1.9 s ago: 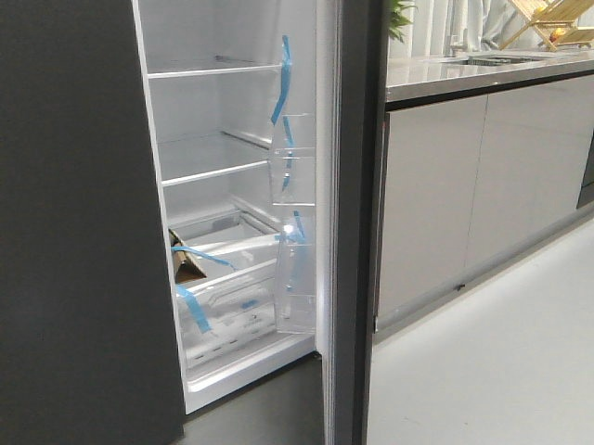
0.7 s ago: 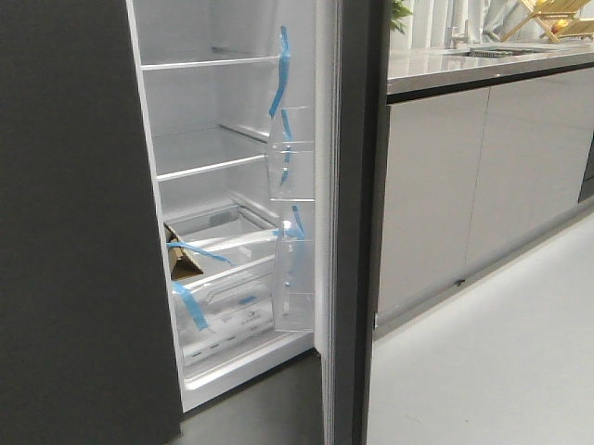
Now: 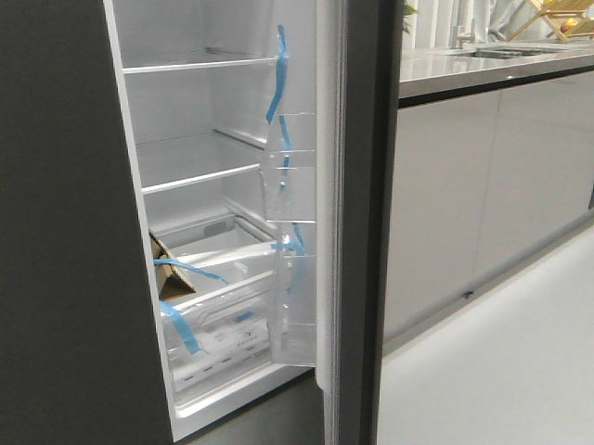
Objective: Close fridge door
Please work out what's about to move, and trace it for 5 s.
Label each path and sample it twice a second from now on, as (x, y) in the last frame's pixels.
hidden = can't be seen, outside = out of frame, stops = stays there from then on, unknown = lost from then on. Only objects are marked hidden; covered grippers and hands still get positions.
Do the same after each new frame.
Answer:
dark grey fridge door: (343, 222) (366, 222) (384, 223) (392, 224) (400, 226) (413, 227) (422, 228) stops

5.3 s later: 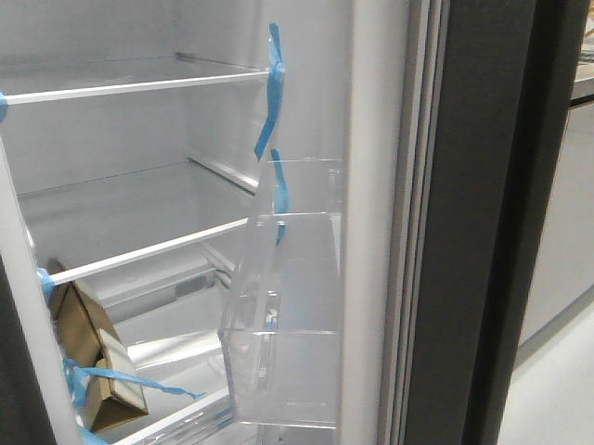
dark grey fridge door: (423, 228) (423, 228) (423, 228) (423, 228) (424, 228) (409, 228) (403, 228) (349, 226) (282, 223) (240, 217) (222, 216)

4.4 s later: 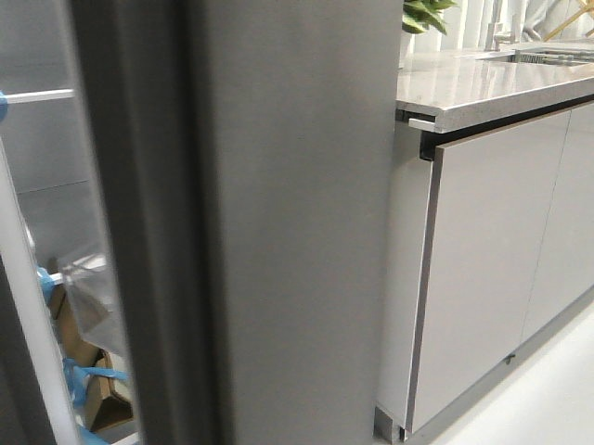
dark grey fridge door: (243, 217) (226, 216) (211, 215) (196, 217) (185, 219) (179, 219) (167, 221) stops

